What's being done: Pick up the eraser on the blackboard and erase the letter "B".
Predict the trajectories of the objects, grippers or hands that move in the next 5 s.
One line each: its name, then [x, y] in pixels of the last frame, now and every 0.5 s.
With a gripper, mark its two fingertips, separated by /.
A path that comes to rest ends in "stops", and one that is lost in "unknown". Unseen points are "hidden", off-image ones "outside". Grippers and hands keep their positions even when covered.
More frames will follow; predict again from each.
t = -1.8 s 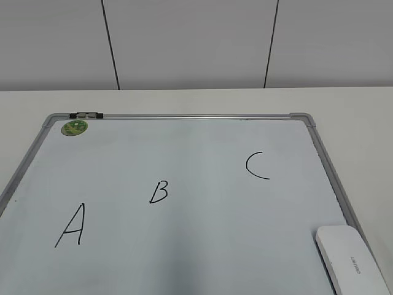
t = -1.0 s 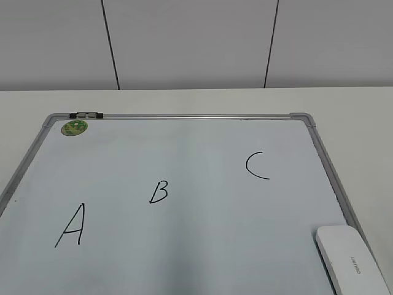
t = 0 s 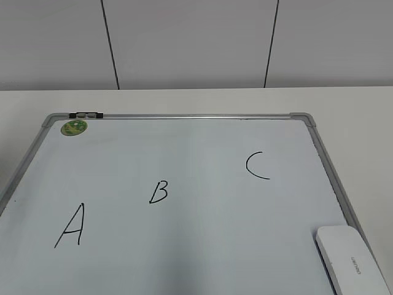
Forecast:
robot's left gripper: outside outside outside/[0, 166] [3, 163]/[19, 164] [12, 177]/[27, 177] [11, 186]/[25, 187] [13, 187]/[28, 187] [20, 187]/[21, 187] stops

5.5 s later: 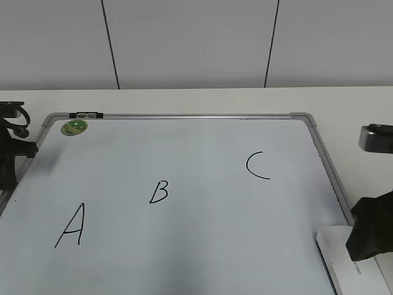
white board eraser: [352, 263] [352, 263] [352, 263] [352, 263] [352, 263] [352, 263] [351, 260] [341, 238] [312, 203] [257, 178] [220, 178]
robot's right gripper: [361, 261]/outside [346, 269]/[387, 266] [346, 268]/[389, 263] [340, 275]/[388, 269] [332, 274]/[379, 269] [330, 275]/[375, 269] [334, 281]/[372, 275] [335, 279]/[372, 272] [290, 201]/[323, 194] [231, 172]/[259, 163] [201, 177]/[227, 167]

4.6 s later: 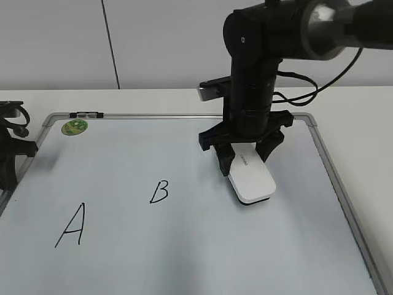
white board eraser: [246, 173] [213, 180] [198, 187] [177, 205] [167, 213] [167, 213] [172, 209] [184, 199] [196, 188] [269, 158] [324, 143]
robot's right gripper: [226, 172]/[254, 162] [194, 179]/[221, 168] [177, 190]/[203, 179] [155, 208]/[182, 193] [145, 217]/[173, 200] [150, 213]/[177, 195] [153, 210]/[180, 193] [168, 197]/[195, 183] [180, 188]/[206, 176] [237, 132]/[265, 123] [305, 138]/[336, 135]

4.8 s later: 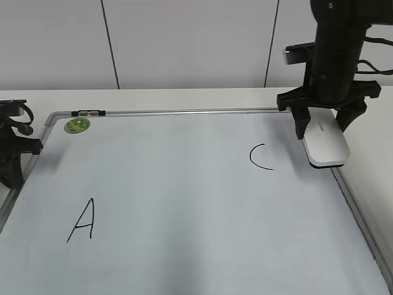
white board eraser: [322, 137] [326, 156] [323, 163] [321, 167] [320, 170] stops
robot's left gripper: [26, 186]/[27, 186] [26, 186]/[27, 186] [26, 186]/[27, 186] [26, 186]/[27, 186] [26, 186]/[27, 186] [26, 186]/[27, 186] outside/[29, 155] outside outside outside outside
robot's right gripper: [302, 137]/[334, 132] [311, 153]/[341, 149] [305, 164]/[335, 161] [303, 168]/[333, 166] [303, 171]/[333, 168] [301, 173]/[334, 169] [307, 149]/[342, 145] [331, 143]/[373, 140] [363, 200]/outside outside outside

